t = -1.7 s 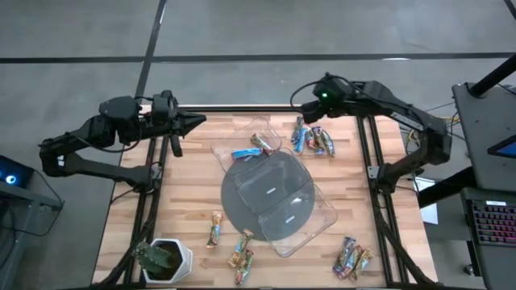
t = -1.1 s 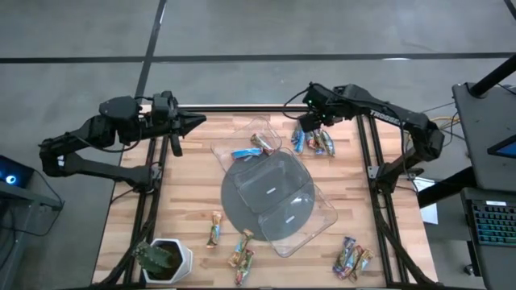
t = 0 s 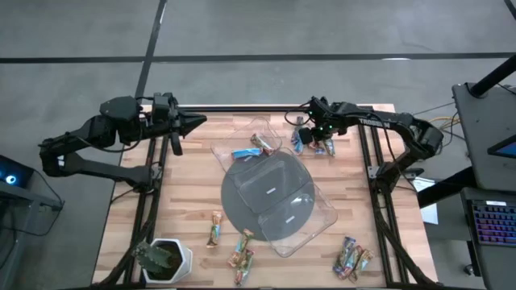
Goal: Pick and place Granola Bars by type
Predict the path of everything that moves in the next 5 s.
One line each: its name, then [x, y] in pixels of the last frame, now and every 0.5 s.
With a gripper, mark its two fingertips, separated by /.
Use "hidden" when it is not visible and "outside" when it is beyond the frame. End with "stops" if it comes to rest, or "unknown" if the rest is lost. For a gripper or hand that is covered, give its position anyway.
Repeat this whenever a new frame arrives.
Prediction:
red-brown granola bar: [310, 139] hidden hidden [310, 136] [310, 136] [310, 136] [309, 136] [308, 135] [304, 131] [298, 124] [292, 117]
robot's right gripper: [314, 139]/[314, 139] [314, 144]/[314, 144] [324, 141]/[324, 141] [316, 131]/[316, 131] [311, 133]/[317, 131] [308, 135]/[318, 132] [306, 138]/[315, 136] [304, 140]/[312, 138] [307, 139]/[308, 138] [309, 129]/[311, 129] [291, 120]/[292, 120]

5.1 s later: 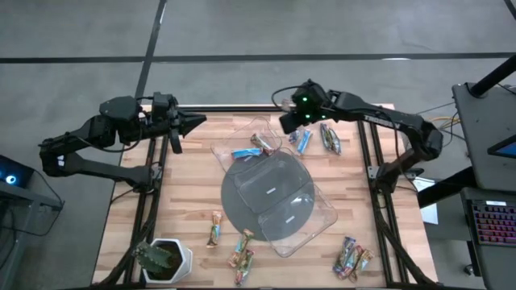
red-brown granola bar: [291, 115] [270, 135] [257, 146] stops
robot's left gripper: [206, 117]/[206, 117] [206, 117]/[206, 117] [206, 117]/[206, 117] [209, 119]/[209, 119] [217, 134]/[217, 134] [228, 164]/[228, 164] [234, 209]/[234, 209] [252, 229]/[252, 229] [250, 238]/[250, 238] [244, 244]/[244, 244] [243, 246]/[243, 247]
robot's right gripper: [285, 120]/[286, 120] [257, 132]/[258, 131] [251, 133]/[256, 128] [270, 108]/[271, 106] [311, 99]/[311, 99] [317, 100]/[317, 100] [313, 103]/[313, 103] [316, 99]/[316, 99] stops

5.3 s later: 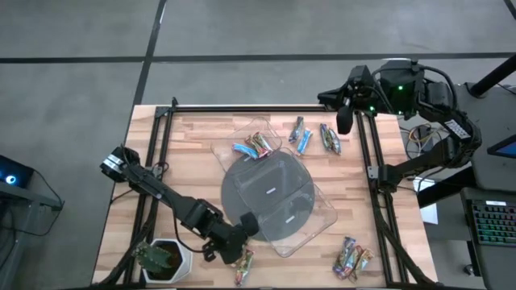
green granola bar: [244, 267] [244, 267] [244, 267] [244, 267] [244, 267] [244, 267] [244, 268] [244, 268] [245, 267] [248, 267] [257, 260]
robot's left gripper: [246, 245]/[240, 249] [253, 250]/[244, 253] [256, 250]/[248, 252] [264, 251]/[251, 256] [258, 261]/[246, 261] [257, 263]/[244, 262] [256, 261]/[244, 260] [251, 260]/[245, 259] [252, 256]/[247, 255] [251, 252]/[246, 252] [263, 248]/[258, 250]

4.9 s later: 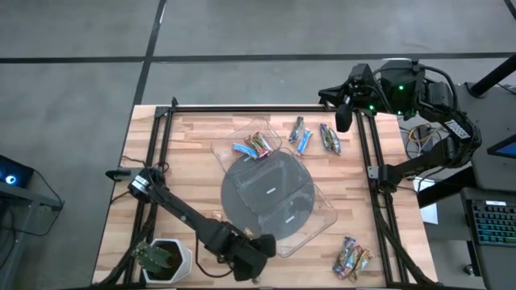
green granola bar: [255, 266] [265, 242] [267, 192] [255, 149] [248, 148] [245, 149] [237, 155] [237, 155] [237, 155] hidden hidden
robot's left gripper: [258, 252]/[253, 253] [265, 237]/[260, 241] [259, 181]/[257, 187] [248, 135]/[248, 141] [236, 134]/[238, 139] [236, 140]/[238, 145] [230, 151]/[231, 156] [234, 146]/[234, 154] [238, 150]/[238, 157] [257, 171]/[257, 172] [257, 177]/[257, 177]
robot's right gripper: [319, 93]/[319, 93] [321, 90]/[321, 90] [326, 100]/[326, 100] [327, 119]/[327, 119] [328, 124]/[328, 124] [328, 124]/[328, 124] [328, 124]/[328, 123] [328, 122]/[328, 122] [331, 127]/[331, 127] [336, 147]/[336, 146] [345, 188]/[345, 188]

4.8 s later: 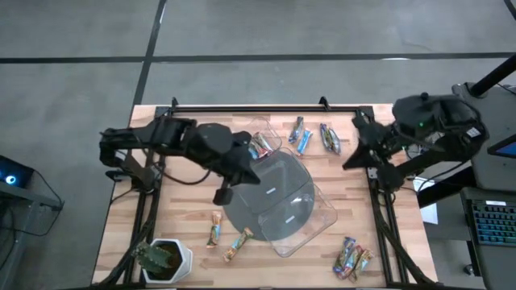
robot's left gripper: [258, 181]/[258, 181] [253, 172]/[253, 172] [242, 173]/[242, 173] [229, 173]/[229, 173] [214, 162]/[214, 162] [214, 162]/[214, 162] [214, 162]/[214, 162] [214, 162]/[214, 162] [214, 162]/[214, 162] [214, 160]/[214, 160] [212, 157]/[212, 157]
robot's right gripper: [343, 169]/[343, 169] [346, 226]/[346, 226] [345, 255]/[345, 255] [348, 254]/[348, 254] [348, 263]/[344, 252] [366, 272]/[358, 255] [366, 272]/[359, 258] [362, 266]/[356, 253] [359, 264]/[354, 253] [358, 260]/[354, 252] [356, 261]/[355, 259]

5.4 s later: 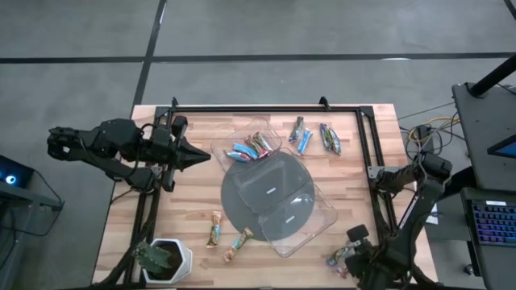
red granola bar: [353, 265] [322, 224] [287, 167] [260, 143] [248, 147] [242, 155] [235, 164] stops
robot's left gripper: [210, 156]/[210, 156] [209, 156]/[209, 156] [209, 154]/[209, 154] [209, 153]/[209, 153] [209, 151]/[209, 151] [209, 150]/[209, 150] [208, 150]/[208, 150] [207, 148]/[207, 148] stops
robot's right gripper: [360, 259]/[360, 257] [330, 229]/[330, 227] [292, 173]/[292, 171] [260, 146]/[261, 145] [244, 150]/[246, 149] [236, 150]/[239, 146] [262, 138]/[262, 137] [300, 140]/[300, 140] [317, 156]/[317, 156] [326, 160]/[326, 160] [336, 151]/[336, 151]

